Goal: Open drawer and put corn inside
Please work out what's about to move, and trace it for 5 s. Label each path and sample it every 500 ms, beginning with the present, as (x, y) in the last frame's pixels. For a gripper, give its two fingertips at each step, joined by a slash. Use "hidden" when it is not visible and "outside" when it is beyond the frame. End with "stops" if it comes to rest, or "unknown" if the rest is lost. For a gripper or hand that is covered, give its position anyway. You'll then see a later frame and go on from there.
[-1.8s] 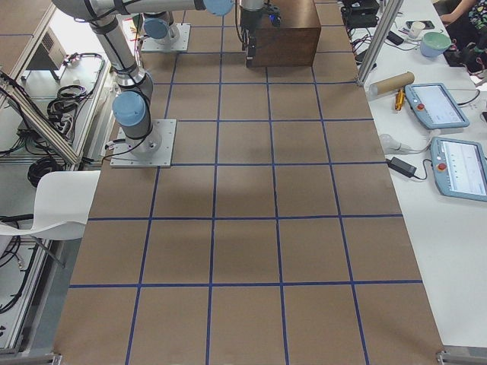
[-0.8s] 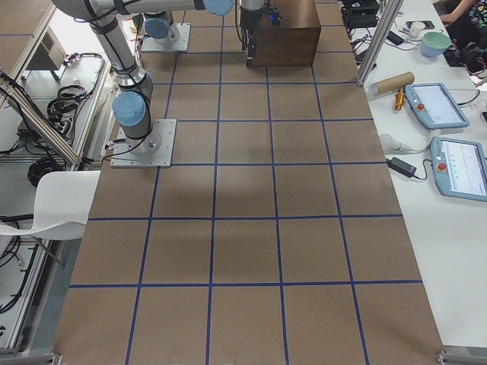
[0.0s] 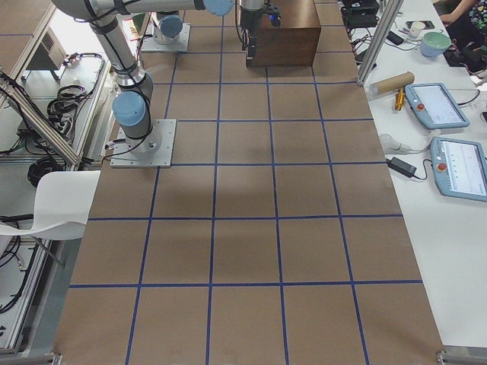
robot's left gripper: outside outside outside outside (270, 5)/(272, 4) (270, 9)/(271, 8) stops

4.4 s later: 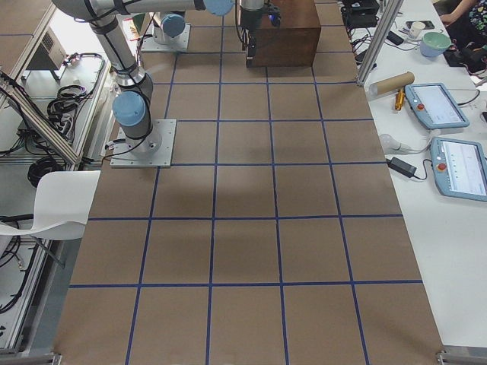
robot's left gripper: (269, 12)/(270, 12) (267, 10)/(269, 10) (266, 8)/(267, 8) (264, 6)/(266, 6) (263, 4)/(265, 4) (262, 3)/(264, 3) (261, 2)/(263, 2) (260, 1)/(262, 1) outside outside outside

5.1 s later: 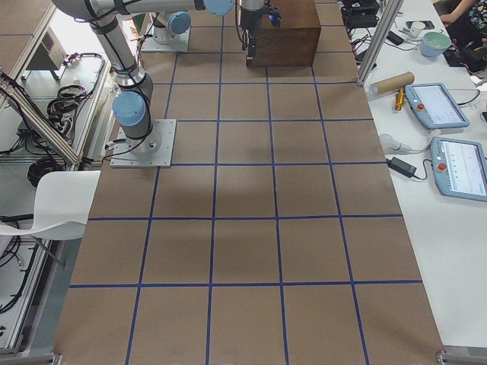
robot's left gripper: outside outside outside outside/(257, 6) (256, 3)/(256, 9) (256, 4)/(257, 10) (256, 6)/(257, 9) (257, 4)/(257, 8) outside outside outside

